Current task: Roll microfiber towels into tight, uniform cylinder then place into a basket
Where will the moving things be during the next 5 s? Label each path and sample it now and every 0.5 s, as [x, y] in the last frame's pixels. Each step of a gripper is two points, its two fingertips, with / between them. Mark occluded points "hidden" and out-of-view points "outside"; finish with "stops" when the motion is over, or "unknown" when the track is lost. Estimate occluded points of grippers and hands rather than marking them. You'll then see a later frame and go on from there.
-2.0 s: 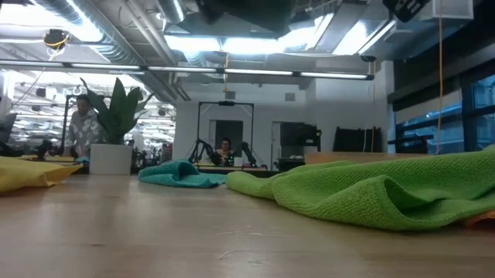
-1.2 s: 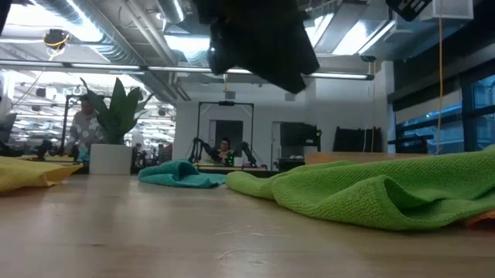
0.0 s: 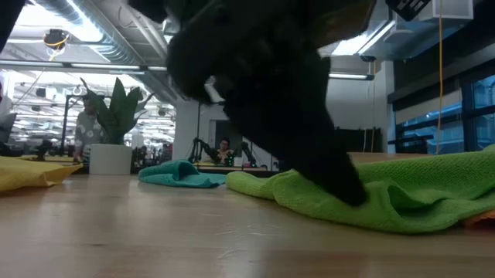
green microfiber towel: [387, 191] [387, 192] [384, 192] [344, 164] [338, 157] [336, 156] stops
robot's left gripper: [348, 196]/[353, 203] [346, 224]/[350, 235] [331, 231]/[331, 231] [264, 129]/[264, 129] [248, 121]/[248, 121] [245, 120]/[245, 120] [244, 120]/[244, 120] stops
robot's right gripper: outside outside outside [454, 4]/[431, 23] outside/[463, 27] outside outside outside/[475, 61] outside/[478, 152] outside/[436, 170] outside/[444, 176]

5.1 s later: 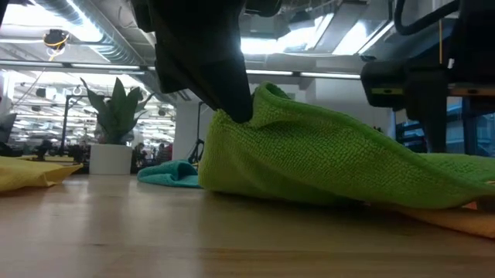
green microfiber towel: [333, 156] [333, 154] [333, 151] [332, 150] [327, 148] [317, 144] [300, 144] [290, 164] [294, 183] [295, 187] [295, 187]
robot's left gripper: [241, 118]/[241, 118] [244, 115]/[244, 115] [238, 114]/[238, 114] [221, 124]/[221, 124] [222, 111]/[222, 111] [191, 116]/[191, 116] [159, 117]/[159, 117] [161, 136]/[161, 136] [153, 180]/[153, 180] [157, 181]/[157, 181] [162, 181]/[162, 181]
robot's right gripper: outside/[443, 180] outside/[430, 165] [480, 165]/[457, 162] outside [492, 153]/[489, 154] [457, 146]/[456, 147] [442, 129]/[441, 131] [427, 160]/[426, 161] [410, 174]/[409, 175] [414, 193]/[413, 194] [420, 189]/[417, 192]

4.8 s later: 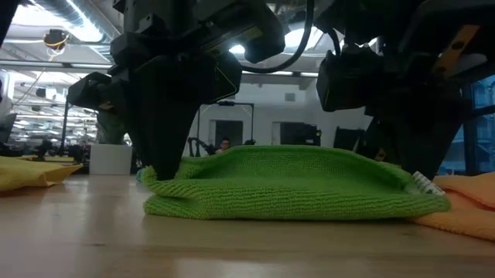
green microfiber towel: [295, 187] [296, 188] [296, 188] [293, 183] [290, 181] [288, 180] [287, 179] [290, 176] [309, 199] [321, 213] [323, 212]
robot's left gripper: [159, 181]/[159, 181] [173, 180]/[173, 180] [172, 181]/[188, 178] [173, 171]/[188, 168] [193, 96]/[206, 88] [179, 74]/[191, 63] [181, 75]/[192, 64] [181, 75]/[193, 64] [215, 63]/[222, 50] [202, 57]/[206, 42] [181, 46]/[177, 30]
robot's right gripper: [420, 190]/[417, 193] [422, 188]/[419, 191] [418, 189]/[415, 192] [417, 189]/[414, 192] [416, 190]/[413, 193] [405, 190]/[403, 193] [407, 185]/[405, 188] [405, 177]/[400, 192] [370, 172]/[373, 187] [360, 120]/[362, 139] [472, 31]/[429, 60]

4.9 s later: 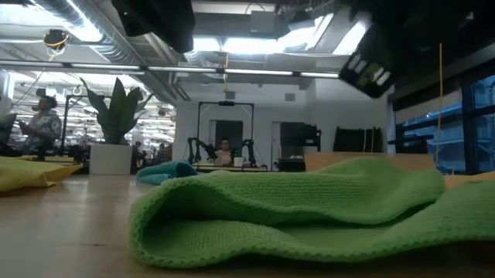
robot's left gripper: [183, 45]/[181, 28] [132, 118]/[102, 112] [127, 192]/[93, 202] [152, 183]/[126, 192] [166, 139]/[138, 140] [151, 131]/[120, 130] [156, 132]/[128, 131] [173, 135]/[152, 135] [176, 136]/[156, 136] [167, 137]/[147, 135] [107, 106]/[75, 100]
robot's right gripper: [429, 41]/[401, 69] outside/[483, 50] outside/[474, 51] outside/[462, 30] outside/[464, 30] outside/[474, 39] [463, 124]/[404, 131] [466, 175]/[407, 171] [428, 176]/[411, 174] [427, 156]/[425, 156] outside

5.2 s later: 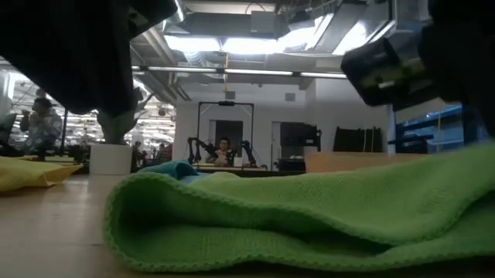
green microfiber towel: [319, 215] [319, 217] [319, 217] [317, 220] [313, 223] [310, 227] [301, 219] [294, 214] [294, 230] [290, 229] [286, 229]
robot's left gripper: [111, 107]/[81, 103] [111, 109]/[81, 106] [123, 122]/[90, 123] [132, 188]/[96, 201] [153, 217]/[120, 232] [120, 256]/[115, 259] [39, 248]/[39, 248] outside outside [90, 89]/[73, 81] [134, 109]/[74, 88]
robot's right gripper: outside outside outside/[477, 141] outside outside/[463, 196] outside/[429, 236] [476, 235]/[470, 234] outside [479, 210]/[477, 210] [454, 203]/[452, 203] [437, 198]/[435, 199]

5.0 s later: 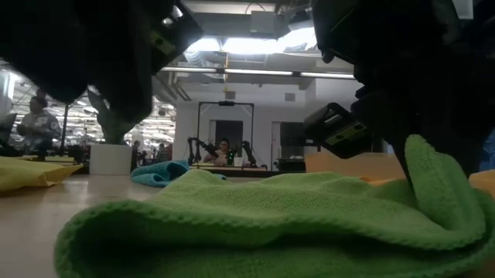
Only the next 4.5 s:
green microfiber towel: [286, 229] [278, 229] [262, 228] [251, 228] [247, 228] [240, 228] [251, 219] [228, 156] [236, 168] [255, 148]
robot's left gripper: [134, 109]/[74, 88] [119, 185]/[26, 195] [135, 183]/[60, 195] [130, 187]/[53, 205] [105, 210]/[6, 236] outside [82, 226]/[82, 226] [52, 142]/[52, 142] [114, 148]/[114, 148] [183, 71]/[183, 71]
robot's right gripper: [437, 198]/[435, 199] [431, 193]/[429, 193] [412, 187]/[410, 187] [398, 186]/[397, 186] [398, 186]/[397, 186] [397, 185]/[396, 185] [415, 187]/[413, 187] [420, 151]/[419, 152] [406, 145]/[406, 146] [396, 136]/[394, 137]

